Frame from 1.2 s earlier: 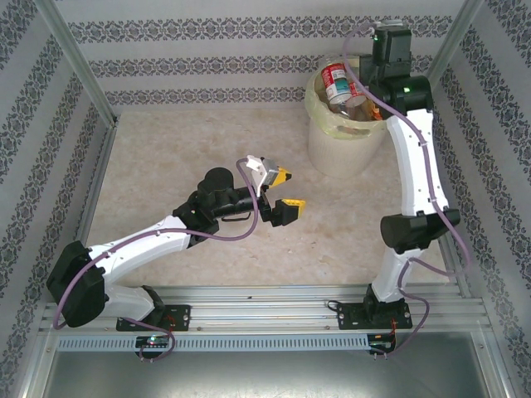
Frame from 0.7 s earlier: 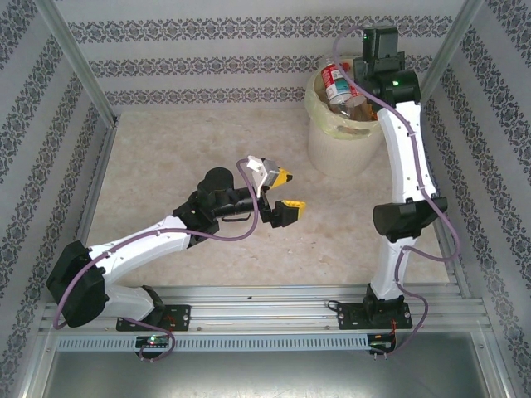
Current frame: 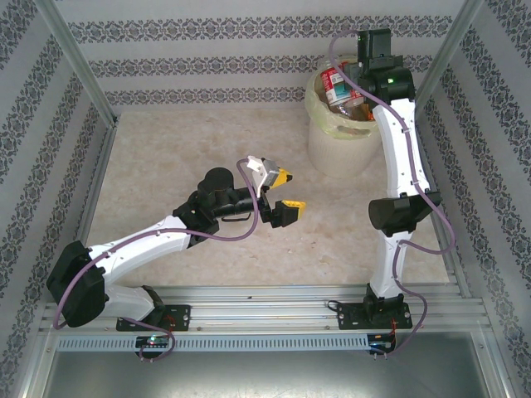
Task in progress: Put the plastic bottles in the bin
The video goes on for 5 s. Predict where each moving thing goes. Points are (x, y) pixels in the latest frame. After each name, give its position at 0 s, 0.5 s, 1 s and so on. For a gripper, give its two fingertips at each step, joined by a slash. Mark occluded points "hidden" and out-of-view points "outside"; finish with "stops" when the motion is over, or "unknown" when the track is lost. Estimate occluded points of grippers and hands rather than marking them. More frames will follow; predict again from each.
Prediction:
robot's left gripper: (292, 177)/(305, 204) (290, 175)/(303, 203) (290, 175)/(303, 202) (289, 175)/(303, 202) (263, 173)/(285, 195) (206, 179)/(236, 190) (178, 186)/(209, 190) (162, 188)/(192, 187) (156, 187)/(186, 186) (160, 187)/(190, 189) (154, 182)/(183, 182)
robot's right gripper: (358, 73)/(391, 69) (359, 69)/(399, 67) (358, 102)/(398, 103) (361, 145)/(399, 147) (357, 168)/(391, 170) (350, 185)/(382, 188) (351, 189)/(381, 193) (348, 182)/(378, 184) (346, 180)/(375, 181) stops

